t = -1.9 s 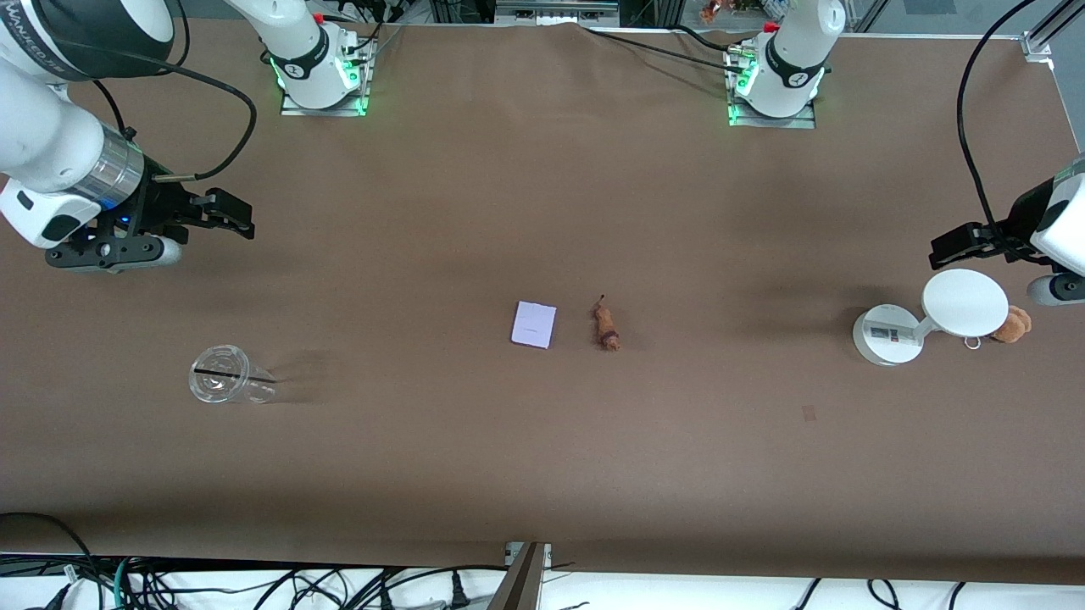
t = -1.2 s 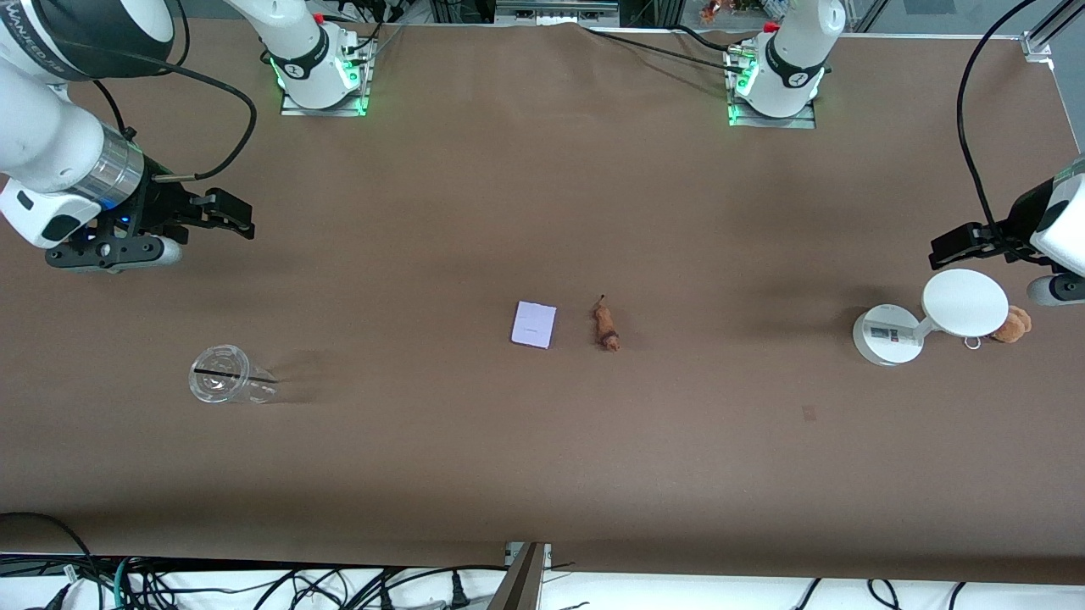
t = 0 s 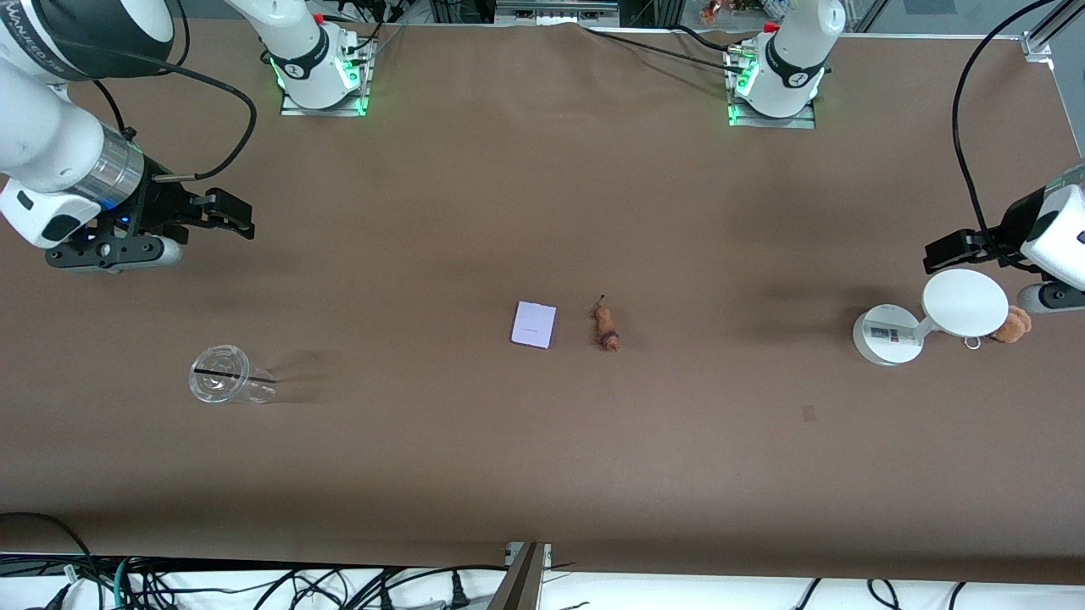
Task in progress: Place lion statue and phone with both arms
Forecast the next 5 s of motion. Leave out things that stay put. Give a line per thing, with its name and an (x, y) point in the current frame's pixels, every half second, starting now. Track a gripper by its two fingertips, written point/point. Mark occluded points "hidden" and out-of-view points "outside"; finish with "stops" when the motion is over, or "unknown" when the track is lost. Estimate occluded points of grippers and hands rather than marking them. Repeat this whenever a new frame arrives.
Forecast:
robot's left gripper: (928, 266)/(996, 259) (918, 267)/(985, 261) (873, 271)/(935, 263) (775, 297)/(834, 290) (669, 320)/(721, 307) (604, 328)/(651, 314) (589, 331)/(634, 322) (585, 336)/(629, 327) (588, 337)/(630, 329) (598, 336)/(615, 332) (634, 340)/(653, 336)

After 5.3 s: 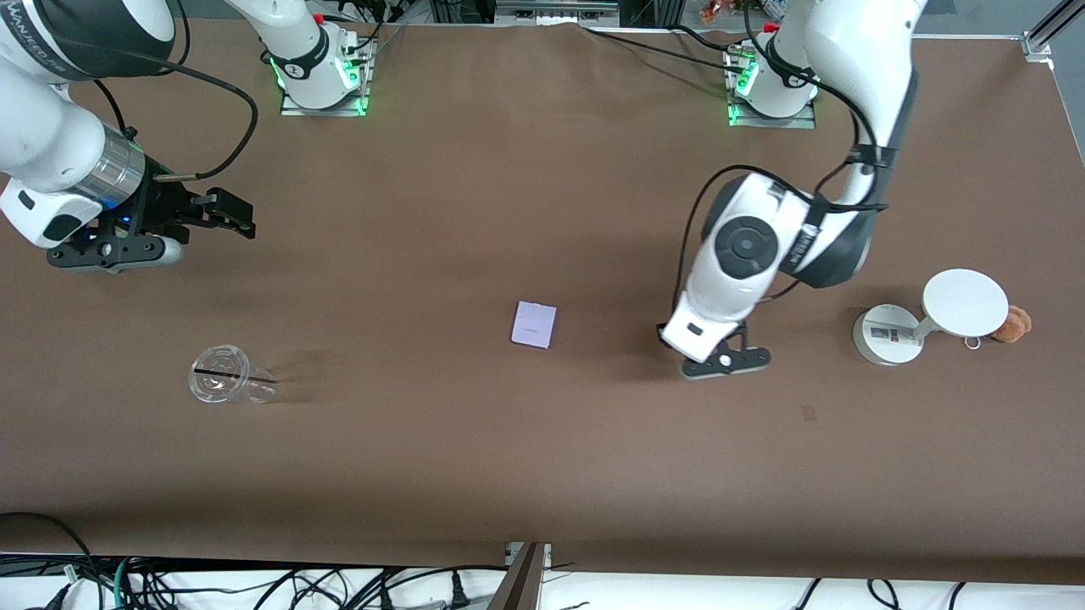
brown lion statue: hidden hidden (797, 337) (808, 337) (822, 336) (836, 336) stops
robot's left gripper: (681, 347)/(700, 344) (758, 353)/(778, 352) (785, 344)/(804, 342) (799, 343)/(817, 340) (816, 341)/(834, 339) (836, 340)/(854, 338) (833, 340)/(850, 338) (829, 342)/(847, 341) (821, 342)/(863, 340) (808, 339)/(856, 337) (831, 337)/(888, 334)
robot's right gripper: (190, 238)/(250, 233) (190, 238)/(250, 233) (190, 238)/(250, 233) (190, 238)/(250, 233) (190, 238)/(250, 233) (189, 239)/(250, 235) (195, 259)/(255, 255) (259, 293)/(314, 281) (412, 305)/(462, 308) (486, 310)/(527, 325) (507, 307)/(546, 324)

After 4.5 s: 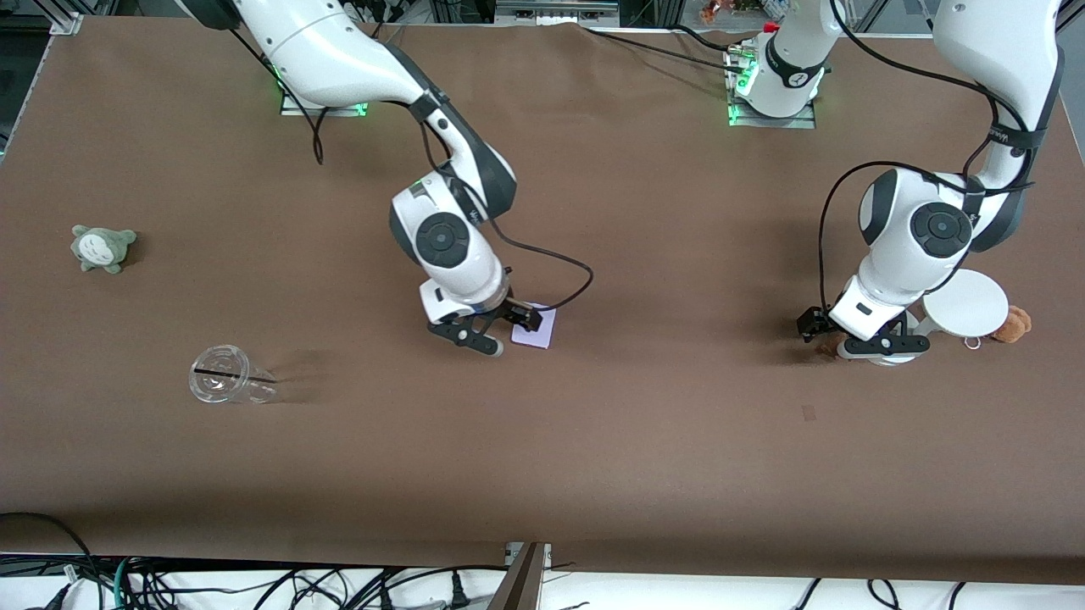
lavender folded phone: (534, 324) (534, 324) (534, 324) (525, 334) (497, 351) (424, 374) (353, 386) stops
robot's left gripper: (807, 339)/(856, 337) (832, 337)/(889, 334) (881, 306)/(946, 298) (904, 285)/(972, 276) (937, 257)/(1009, 247) (918, 239)/(985, 230) stops
robot's right gripper: (488, 309)/(529, 325) (507, 307)/(547, 324) (517, 305)/(554, 323) (519, 307)/(554, 323) (483, 333)/(520, 346) (399, 361)/(441, 364) (322, 372)/(362, 371) (331, 372)/(371, 373) (330, 366)/(375, 368) (294, 323)/(346, 323) (256, 276)/(313, 275)

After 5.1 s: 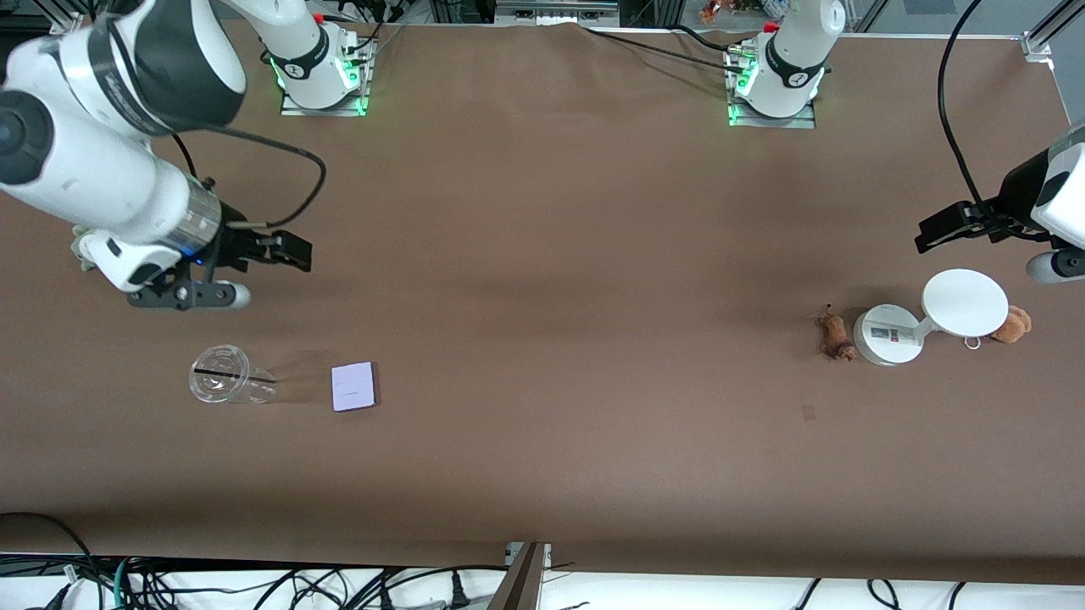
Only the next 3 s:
robot's right gripper: (248, 266)/(306, 266) (215, 243)/(274, 244) (190, 238)/(250, 239) (178, 232)/(241, 233) stops

